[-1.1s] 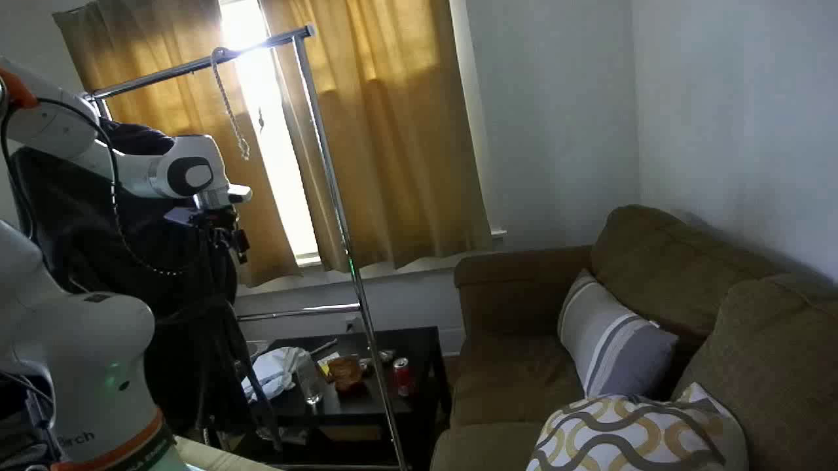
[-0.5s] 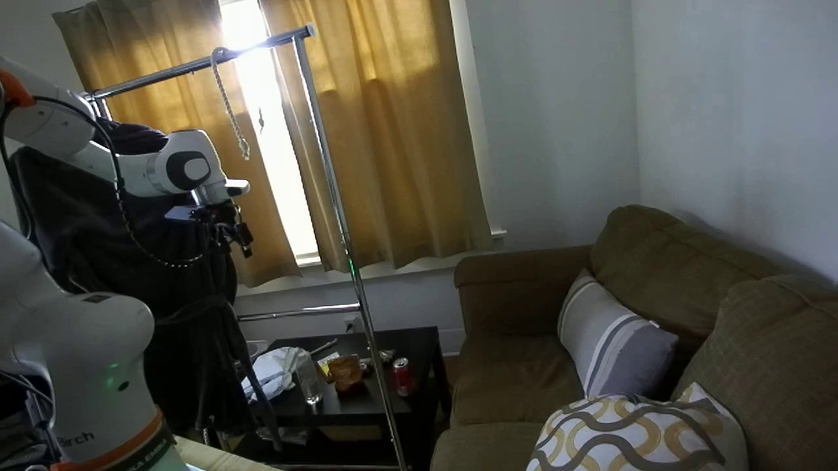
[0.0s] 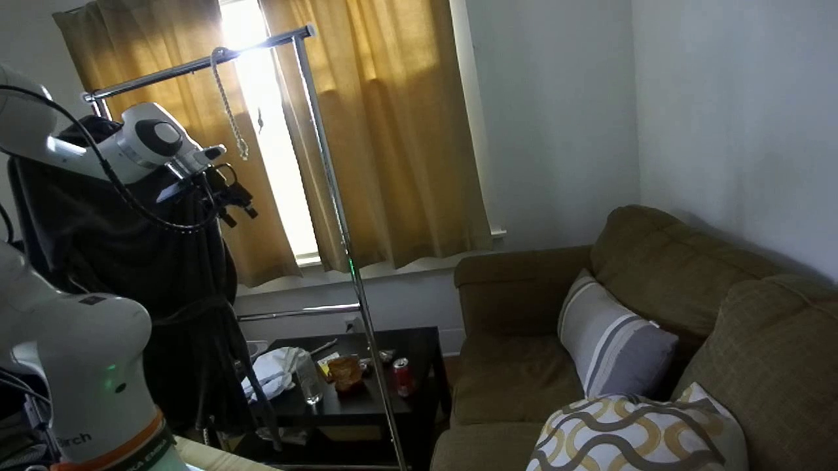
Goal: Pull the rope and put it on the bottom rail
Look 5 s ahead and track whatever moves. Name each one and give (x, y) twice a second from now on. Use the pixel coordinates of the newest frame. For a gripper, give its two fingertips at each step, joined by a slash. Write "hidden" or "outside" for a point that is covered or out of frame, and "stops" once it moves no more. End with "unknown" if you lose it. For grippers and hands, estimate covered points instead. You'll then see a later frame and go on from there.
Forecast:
white braided rope: (233, 92) (233, 92) (233, 92) (233, 92) (232, 92) (230, 92) (229, 94) (225, 99) (234, 137) (255, 201) (275, 260)
gripper: (256, 217)/(236, 226) (256, 177)/(238, 193) (256, 168)/(239, 185) (254, 157)/(236, 174) (251, 146)/(232, 159) (249, 143)/(240, 148) (245, 152)/(243, 153) (252, 176)/(250, 177) (251, 208)/(249, 209) (241, 224)/(239, 225) (248, 230)/(246, 231)

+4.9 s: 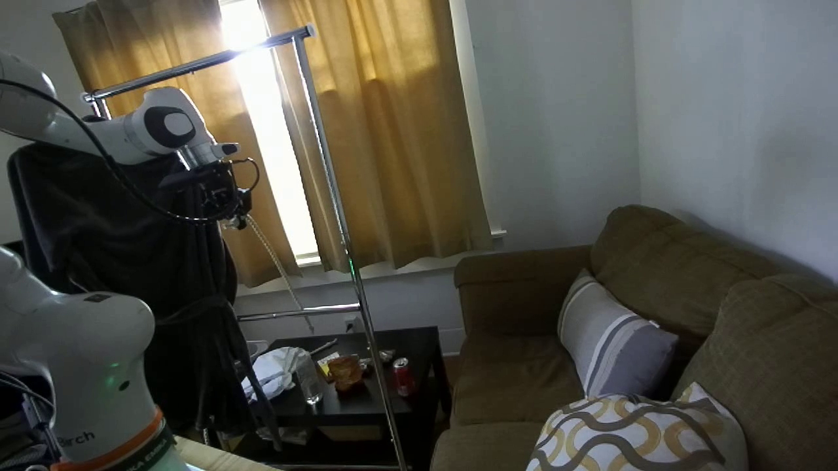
white braided rope: (274, 258) (285, 277) (288, 297) (288, 302) (295, 315) (302, 325) (312, 334) (318, 343) (323, 348) (328, 350) (333, 351)
gripper: (246, 228)/(244, 228) (260, 258)/(257, 259) (253, 303)/(250, 304) (250, 306)/(248, 306) (250, 339)/(247, 339) (274, 363)/(271, 363) (290, 383)/(287, 383) (293, 403)/(290, 404) (298, 408)/(295, 408) (308, 404)/(293, 405) (320, 394)/(291, 397)

